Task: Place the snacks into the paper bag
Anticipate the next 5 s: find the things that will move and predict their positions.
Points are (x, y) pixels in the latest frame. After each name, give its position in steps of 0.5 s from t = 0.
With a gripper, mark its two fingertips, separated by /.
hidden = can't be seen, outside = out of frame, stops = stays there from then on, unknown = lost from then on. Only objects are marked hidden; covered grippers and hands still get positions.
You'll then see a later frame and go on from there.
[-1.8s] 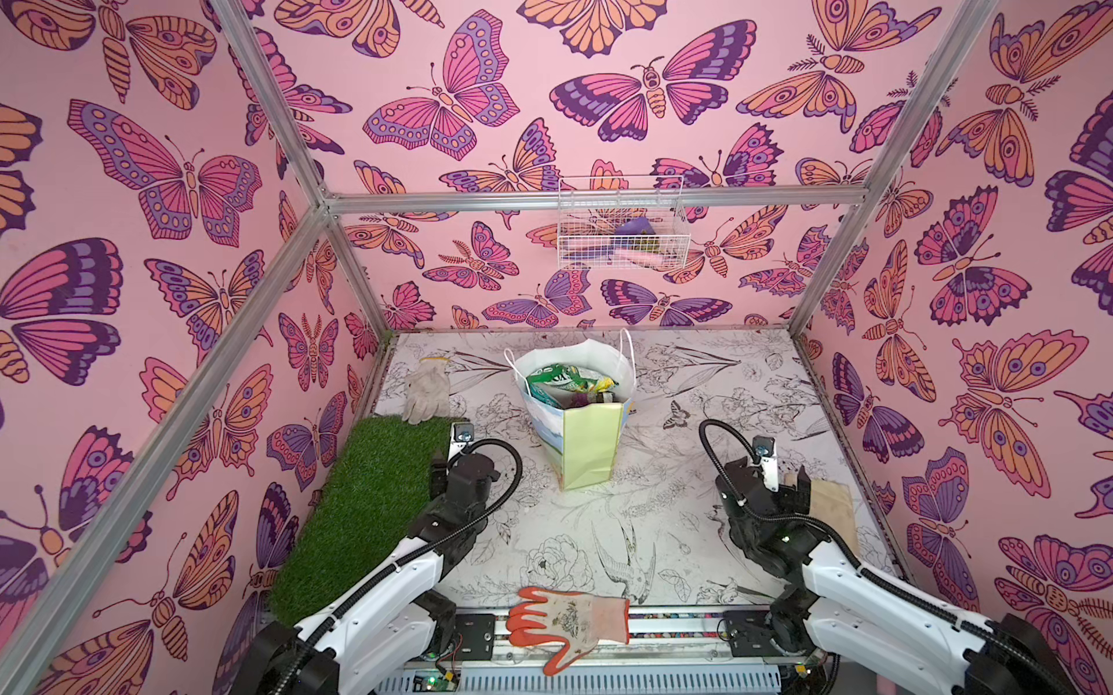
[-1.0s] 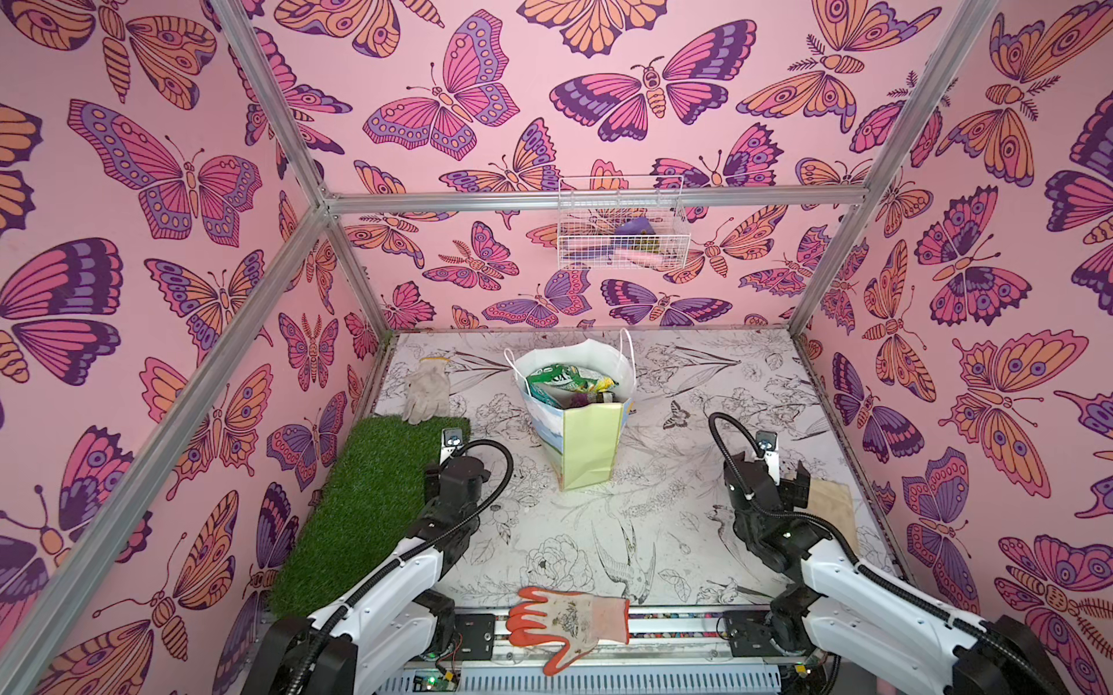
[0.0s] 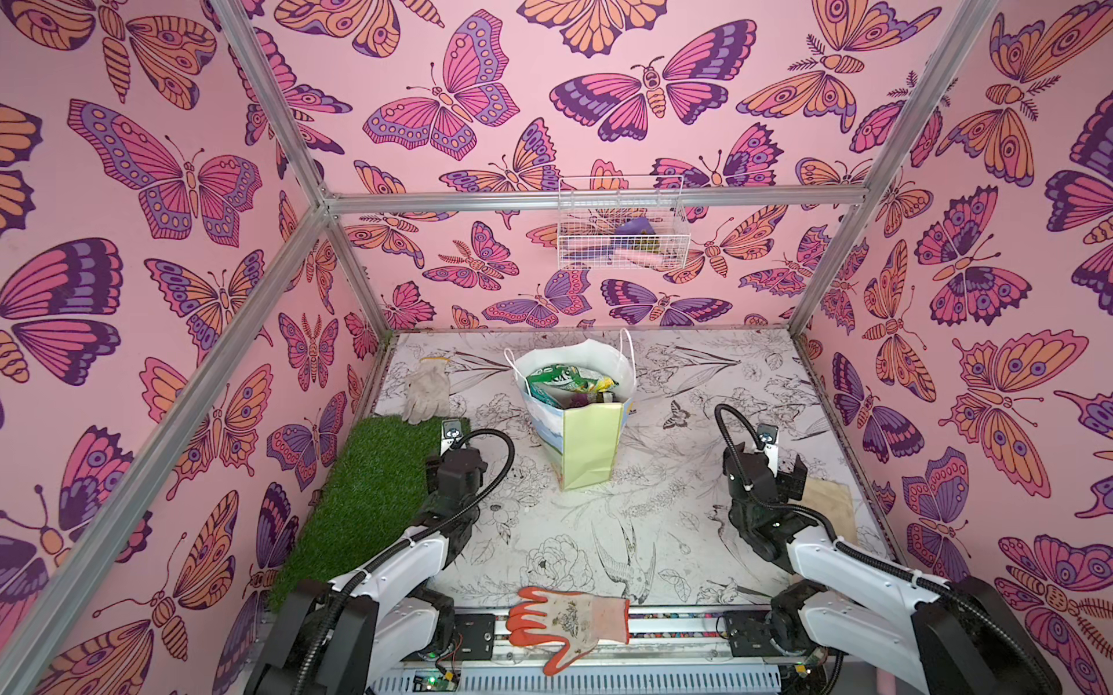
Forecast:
robot's left gripper: (436, 451)/(463, 447) (432, 444)/(460, 440) (430, 442)/(457, 437) (426, 442)/(454, 436) (425, 442)/(453, 435) (423, 443)/(452, 435) (424, 442)/(469, 435) (433, 438)/(478, 435) (436, 437)/(480, 436) (432, 430)/(476, 427) (430, 430)/(472, 426)
robot's right gripper: (746, 444)/(796, 458) (749, 437)/(798, 453) (750, 429)/(799, 445) (759, 430)/(808, 450) (763, 427)/(811, 448) (760, 428)/(807, 449) (734, 427)/(782, 436) stops

